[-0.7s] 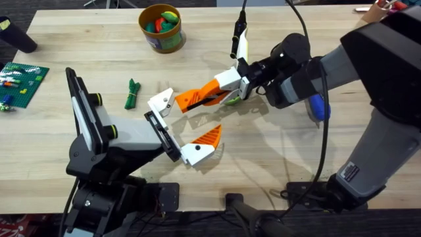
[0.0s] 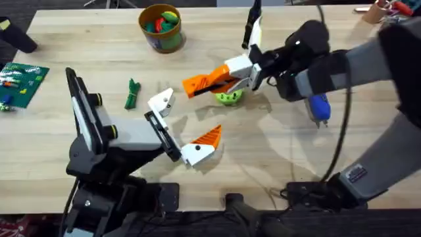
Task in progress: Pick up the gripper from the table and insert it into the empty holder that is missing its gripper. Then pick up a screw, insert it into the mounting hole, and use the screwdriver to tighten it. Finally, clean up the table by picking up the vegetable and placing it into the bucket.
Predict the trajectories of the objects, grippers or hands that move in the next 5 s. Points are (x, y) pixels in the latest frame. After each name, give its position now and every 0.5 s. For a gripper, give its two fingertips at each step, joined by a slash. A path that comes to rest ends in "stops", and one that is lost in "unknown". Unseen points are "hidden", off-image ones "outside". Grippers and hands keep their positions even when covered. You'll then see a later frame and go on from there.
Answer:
orange gripper finger: (199, 85) (197, 95) (194, 106) (190, 106) (185, 107) (182, 106) (180, 106) (178, 103) (175, 101) stops
robot's right gripper: (210, 83)/(210, 83) (217, 93)/(217, 93) (209, 107)/(209, 107) (203, 103)/(203, 103) (197, 104)/(197, 104) (194, 102)/(194, 102) (193, 101)/(193, 101) (190, 98)/(190, 98) (183, 98)/(183, 98) stops

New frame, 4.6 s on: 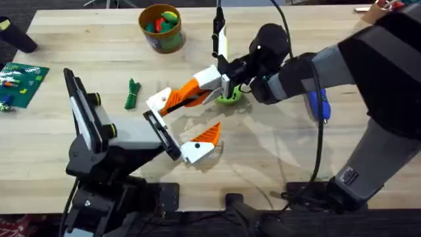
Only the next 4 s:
robot's right gripper: (182, 98)/(182, 98) (181, 97)/(181, 97) (180, 97)/(180, 97) (179, 96)/(179, 96) (177, 95)/(177, 95) (177, 95)/(177, 95) (177, 95)/(177, 95) (177, 95)/(177, 95) (172, 88)/(178, 103)

